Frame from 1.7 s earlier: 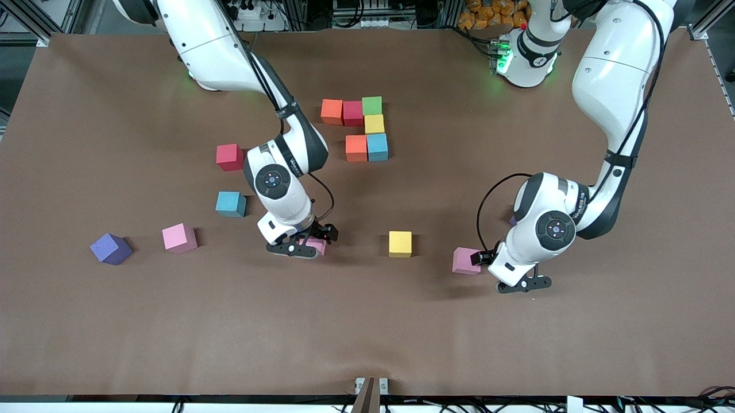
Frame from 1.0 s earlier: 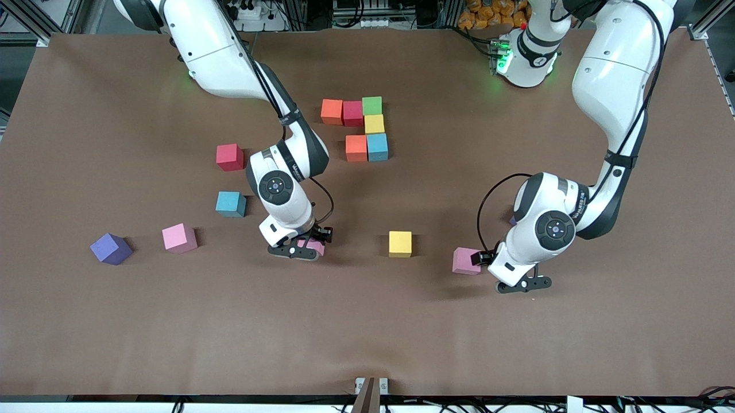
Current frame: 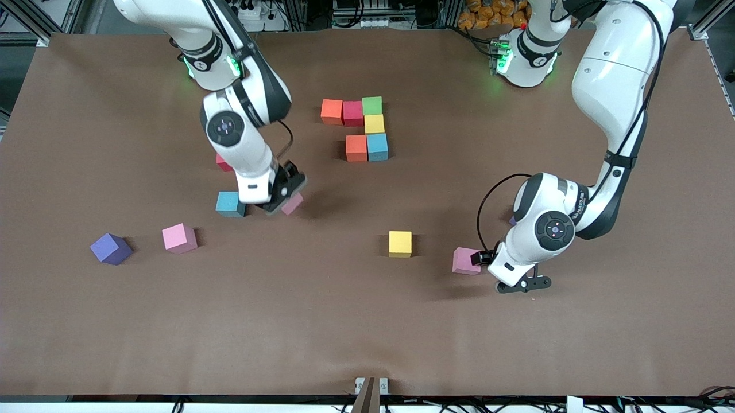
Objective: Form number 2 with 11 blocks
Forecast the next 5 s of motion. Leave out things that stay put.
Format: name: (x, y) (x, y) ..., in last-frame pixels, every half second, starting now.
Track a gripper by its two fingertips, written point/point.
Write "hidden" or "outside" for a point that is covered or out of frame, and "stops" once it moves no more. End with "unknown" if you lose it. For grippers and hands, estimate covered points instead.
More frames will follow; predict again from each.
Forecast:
pink block: (288, 201) (302, 183) (317, 165) (328, 152) (332, 150) stops
robot's left gripper: (479, 263)/(510, 259) (479, 263)/(510, 259) (479, 263)/(510, 259) (479, 263)/(510, 259) (468, 261)/(499, 258) (462, 262)/(493, 259) (448, 265)/(479, 263) (451, 269)/(482, 267) (452, 271)/(483, 268) (459, 267)/(491, 263) (458, 265)/(488, 257)
robot's right gripper: (276, 203)/(291, 189) (297, 175)/(302, 157) (318, 162)/(319, 145) (324, 162)/(324, 145) (330, 157)/(330, 141) (330, 157)/(331, 141) (331, 158)/(332, 142) (331, 158)/(332, 142) (332, 159)/(334, 143) (332, 162)/(334, 138) (331, 161)/(334, 137)

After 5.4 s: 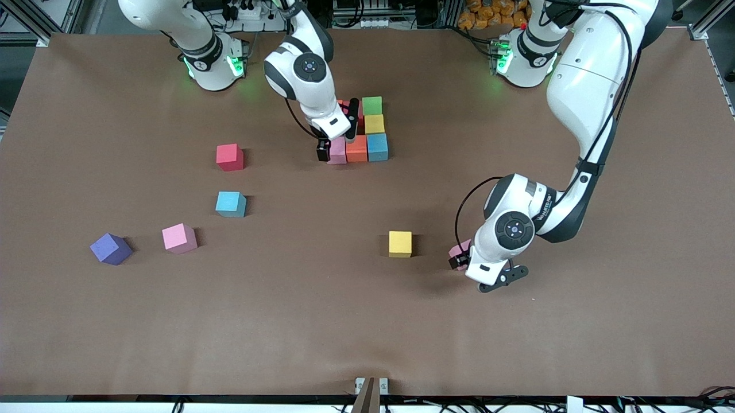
light blue block: (231, 204) (231, 204) (231, 204) (231, 204) (231, 204) (231, 204) (231, 204) (231, 205) (240, 205) (263, 204) (302, 196)
robot's right gripper: (327, 159)/(330, 133) (302, 165)/(313, 138) (243, 194)/(274, 182) (198, 196)/(229, 196) (205, 194)/(234, 196) (209, 196)/(238, 197) (213, 198)/(241, 199) (217, 201)/(240, 202) (221, 204)/(239, 205) (241, 204)/(260, 204) (295, 193)/(314, 191)

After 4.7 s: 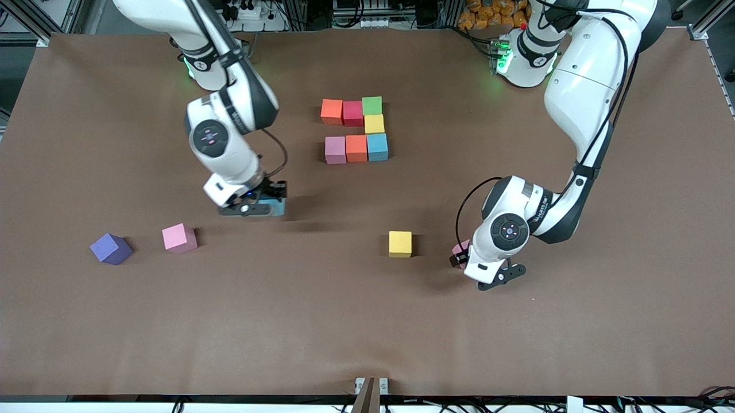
light blue block: (271, 203) (317, 192) (337, 181) (338, 175) (338, 171) stops
robot's right gripper: (259, 200)/(278, 199) (308, 189)/(326, 187) (326, 178)/(344, 176) (327, 173)/(344, 171) (328, 170)/(346, 168) (328, 168)/(345, 166) (327, 167)/(344, 165) (326, 167)/(344, 166) (321, 167)/(349, 165) (320, 168)/(349, 166) (293, 181)/(323, 182)

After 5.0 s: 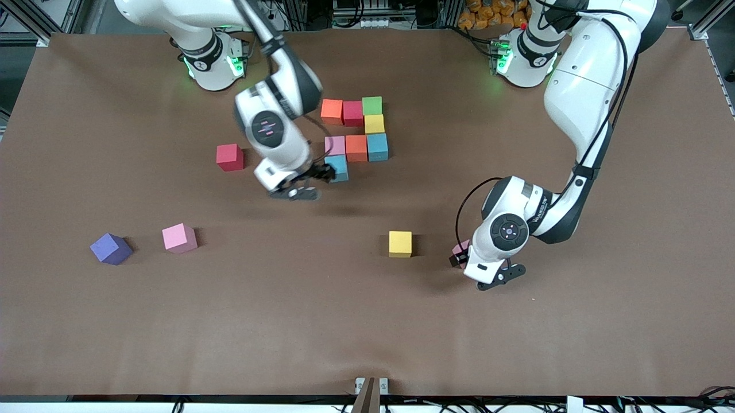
pink block: (179, 237) (179, 237) (179, 237) (179, 237) (179, 237) (179, 237) (179, 237) (179, 238) (179, 245) (244, 234) (300, 215)
robot's right gripper: (298, 178)/(329, 178) (204, 227)/(237, 224) (171, 239)/(203, 230) (162, 240)/(193, 231) (155, 239)/(185, 231) (160, 239)/(189, 231) (163, 241)/(192, 232) (169, 242)/(190, 235) (170, 247)/(189, 242) (227, 237)/(247, 235) (291, 211)/(311, 209)

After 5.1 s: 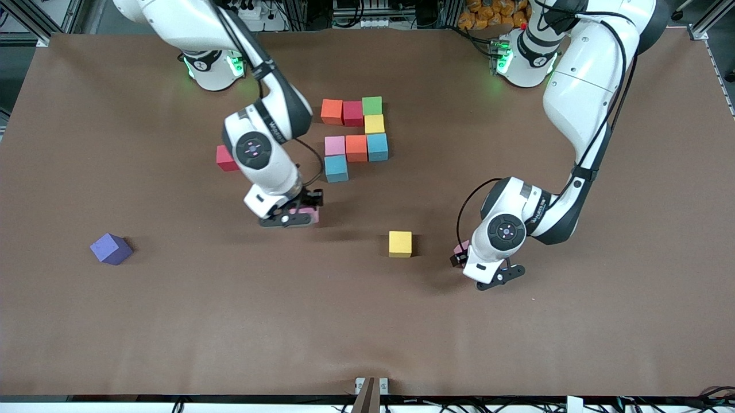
pink block: (305, 212) (324, 202) (338, 192) (341, 188) (340, 188) (338, 188) stops
pink block: (469, 255) (469, 255) (469, 255) (469, 255) (472, 252) (473, 252) (474, 253) (474, 253) (474, 254) (474, 249) (463, 223)
robot's left gripper: (461, 261)/(489, 250) (461, 261)/(489, 250) (460, 261)/(488, 249) (461, 261)/(488, 249) (465, 264)/(492, 251) (465, 265)/(491, 250) (466, 264)/(490, 246) (466, 264)/(490, 246) (469, 262)/(485, 249) (468, 260)/(485, 247) (459, 236)/(474, 220)
robot's right gripper: (295, 209)/(315, 208) (321, 201)/(340, 198) (329, 193)/(347, 190) (332, 189)/(349, 186) (330, 187)/(348, 185) (329, 188)/(347, 185) (327, 187)/(345, 184) (327, 187)/(345, 185) (324, 186)/(347, 184) (321, 187)/(350, 184) (309, 189)/(339, 188)

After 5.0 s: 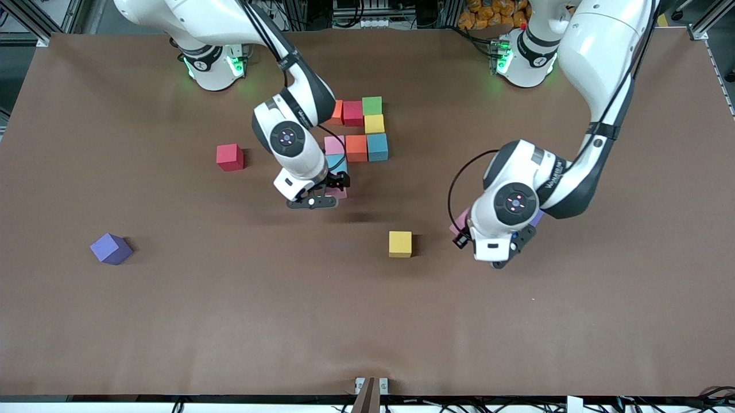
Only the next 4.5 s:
pink block: (466, 225) (426, 202) (383, 181) (372, 180) (372, 187) (362, 186) stops
robot's left gripper: (461, 238)/(476, 222) (422, 212)/(433, 195) (381, 193)/(388, 174) (374, 191)/(376, 172) (375, 197)/(373, 179) (365, 196)/(364, 178) stops
robot's right gripper: (311, 190)/(341, 188) (274, 198)/(304, 200) (222, 216)/(256, 219) (151, 202)/(188, 206) (85, 193)/(129, 197) (55, 188)/(102, 191) stops

